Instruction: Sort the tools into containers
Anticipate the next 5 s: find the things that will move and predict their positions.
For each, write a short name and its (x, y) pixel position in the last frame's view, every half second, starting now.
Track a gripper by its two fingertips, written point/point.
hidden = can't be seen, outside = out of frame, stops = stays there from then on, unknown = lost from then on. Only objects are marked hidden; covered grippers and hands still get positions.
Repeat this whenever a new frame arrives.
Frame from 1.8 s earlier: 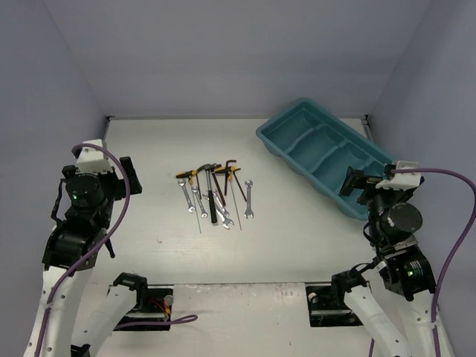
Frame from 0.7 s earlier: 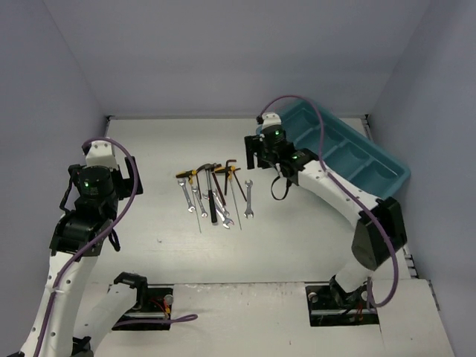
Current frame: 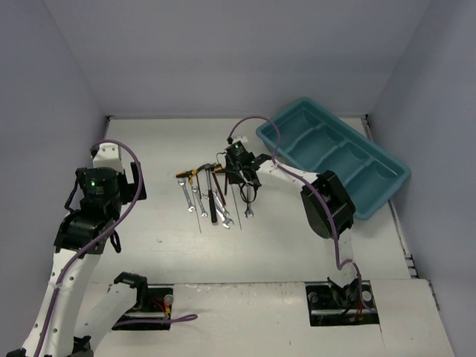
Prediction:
yellow and black T-handle hex key: (230, 186) (230, 186) (232, 176) (264, 154) (331, 150) (371, 165) (367, 173) (365, 179) stops
robot's left gripper: (105, 185)/(137, 181) (110, 185)/(141, 182) (110, 185)/(142, 182) (112, 185)/(143, 182) (115, 184)/(146, 181) (122, 184)/(152, 182) (123, 183)/(154, 182) (122, 185)/(153, 184) (122, 185)/(153, 185) (127, 186)/(156, 184) (126, 192)/(155, 189)
robot's right gripper: (234, 180)/(239, 179) (231, 182)/(233, 182) (233, 179)/(233, 179) (256, 143)/(256, 143) (339, 147)/(339, 147) (371, 168)/(371, 168) (364, 181)/(364, 181) (361, 184)/(361, 185) (362, 175)/(371, 186) (324, 139)/(338, 144) (226, 182)/(234, 179)

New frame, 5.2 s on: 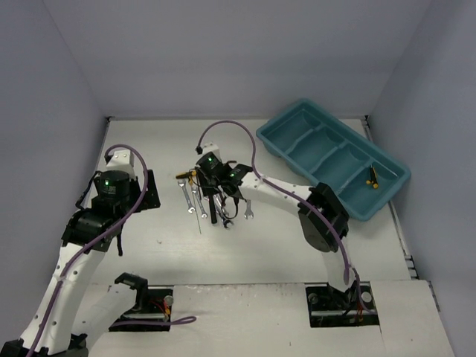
yellow and black T-handle hex key: (191, 189) (191, 189) (191, 189) (191, 189) (192, 188) (200, 174) (220, 164) (229, 166) (232, 167) (244, 166) (321, 164)
robot's left gripper: (126, 196)/(155, 192) (152, 191)/(170, 187) (178, 175)/(190, 171) (186, 179)/(193, 178) (192, 178)/(192, 178) (201, 152)/(201, 152) (220, 146)/(220, 146) (227, 150)/(227, 150) (230, 150)/(230, 150) (221, 155)/(232, 150) (186, 160)/(209, 155)
robot's right gripper: (208, 187)/(215, 184) (236, 185)/(244, 183) (268, 180)/(278, 180) (274, 185)/(285, 185) (273, 186)/(285, 186) (251, 180)/(264, 178) (230, 169)/(243, 167) (225, 165)/(235, 163) (227, 164)/(230, 163) (236, 164)/(236, 164) (311, 152)/(311, 152)

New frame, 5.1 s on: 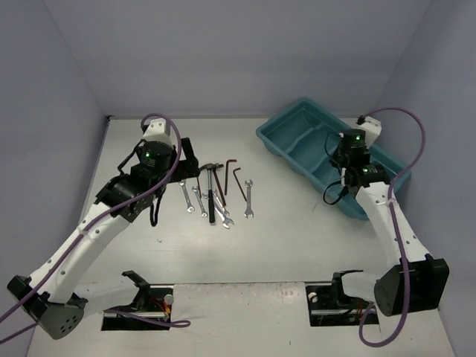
yellow and black T-handle hex key: (348, 164) (370, 160) (368, 164) (370, 172) stops
claw hammer with black grip: (210, 193) (210, 193) (210, 193) (210, 193) (210, 193) (210, 193) (210, 193) (209, 191) (209, 186) (221, 168) (230, 166)
robot's left gripper: (170, 165)/(196, 161) (148, 186)/(177, 186) (149, 192)/(178, 193) (148, 189)/(177, 191) (157, 193)/(184, 194) (197, 175)/(211, 175) (203, 179)/(210, 178) (207, 176)/(213, 176) (210, 171)/(211, 171) (219, 141)/(220, 141) (233, 135)/(234, 135)
robot's right gripper: (339, 157)/(339, 157) (378, 169)/(378, 169) (371, 175)/(375, 177) (342, 151)/(354, 155) (263, 164)/(275, 164) (272, 179)/(284, 180) (278, 186)/(290, 187) (277, 188)/(289, 189) (276, 188)/(288, 189) (249, 171)/(267, 170) (229, 166)/(247, 163)

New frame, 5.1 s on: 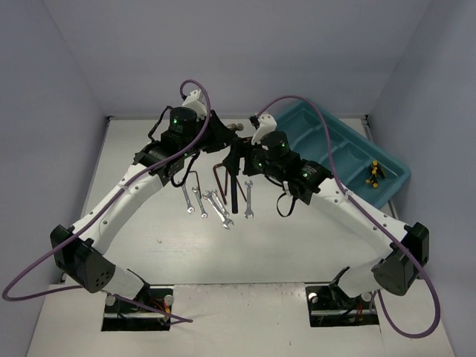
claw hammer with black grip: (233, 167) (238, 166) (248, 163) (285, 149) (335, 152) (342, 162) (344, 168) stops
robot's left gripper: (234, 136)/(235, 136) (237, 139)/(238, 139) (222, 140)/(240, 137) (190, 160)/(213, 158) (152, 189)/(177, 190) (149, 196)/(174, 198) (150, 195)/(174, 197) (148, 194)/(173, 197) (137, 196)/(163, 196) (141, 197)/(166, 199) (141, 197)/(166, 199)
robot's right gripper: (226, 162)/(243, 158) (229, 157)/(230, 157) (235, 154)/(237, 153) (281, 135)/(282, 136) (342, 139)/(343, 140) (343, 162)/(344, 163) (337, 155)/(349, 164) (304, 130)/(321, 135) (250, 178)/(262, 178) (249, 192)/(255, 191) (250, 201)/(254, 201)

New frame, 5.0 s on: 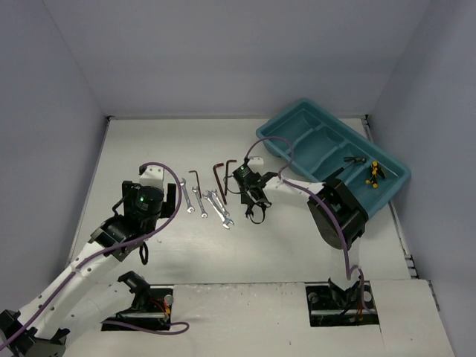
silver open-end wrench: (248, 199) (249, 199) (253, 196) (282, 163) (306, 150) (312, 156) stops
large silver open-end wrench: (218, 210) (218, 210) (218, 210) (218, 210) (218, 210) (218, 210) (218, 210) (218, 210) (218, 210) (221, 212) (233, 221)
robot's left gripper: (141, 197)/(166, 199) (141, 197)/(166, 199) (141, 197)/(166, 199) (140, 197)/(166, 199) (140, 197)/(166, 199) (140, 197)/(165, 199) (139, 197)/(164, 198) (132, 196)/(158, 196) (129, 197)/(156, 196) stops
robot's right gripper: (249, 201)/(254, 201) (250, 201)/(253, 200) (251, 197)/(252, 197) (277, 158)/(278, 159) (315, 141)/(316, 141) (306, 139)/(313, 141) (239, 174)/(247, 171) (216, 211)/(222, 207) (212, 210)/(217, 206) (218, 211)/(219, 210) (235, 223)/(237, 222)

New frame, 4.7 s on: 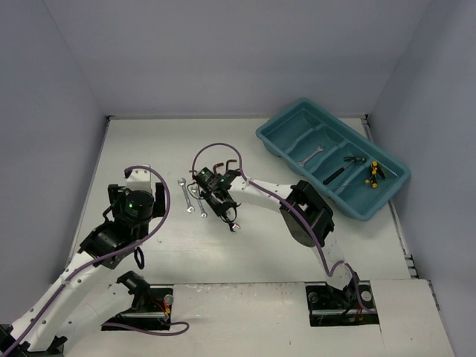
large silver open-end wrench: (224, 213) (239, 227) (240, 229) (263, 179) (302, 138) (315, 149) (315, 156) stops
robot's right gripper: (222, 214)/(224, 213) (237, 226)/(239, 224) (240, 231)/(241, 229) (241, 204)/(243, 203) (303, 133)/(304, 134) (310, 147)/(312, 148) (312, 137)/(321, 141) (244, 177)/(251, 174) (218, 202)/(223, 198) (218, 201)/(223, 196) (222, 200)/(227, 196)

